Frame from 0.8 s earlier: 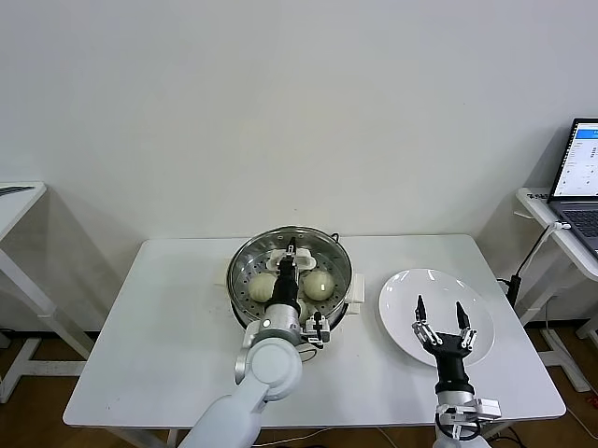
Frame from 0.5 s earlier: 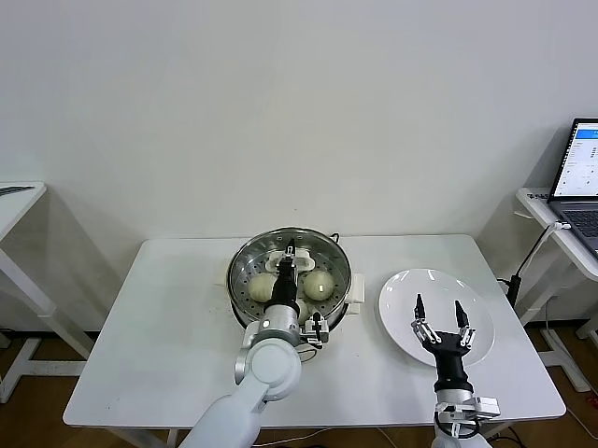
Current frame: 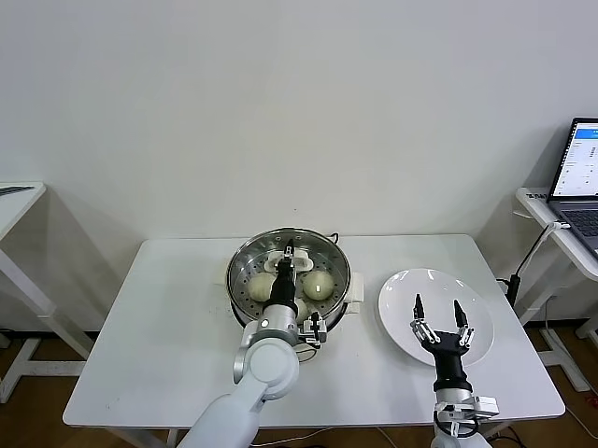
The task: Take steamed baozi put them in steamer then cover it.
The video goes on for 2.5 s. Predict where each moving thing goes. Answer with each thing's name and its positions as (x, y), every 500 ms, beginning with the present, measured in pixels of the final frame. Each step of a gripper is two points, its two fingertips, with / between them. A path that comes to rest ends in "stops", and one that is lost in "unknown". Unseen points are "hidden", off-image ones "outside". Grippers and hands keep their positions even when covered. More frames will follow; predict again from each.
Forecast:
robot's left gripper: (291, 240)/(291, 244) (289, 239)/(290, 248) (290, 238)/(291, 262) (259, 236)/(275, 263) (186, 261)/(227, 279) (156, 277)/(203, 287)
robot's right gripper: (460, 303)/(423, 297) (460, 304)/(423, 297) (462, 304)/(426, 298) (460, 303)/(423, 298) (459, 293)/(420, 290) (456, 286)/(416, 284)

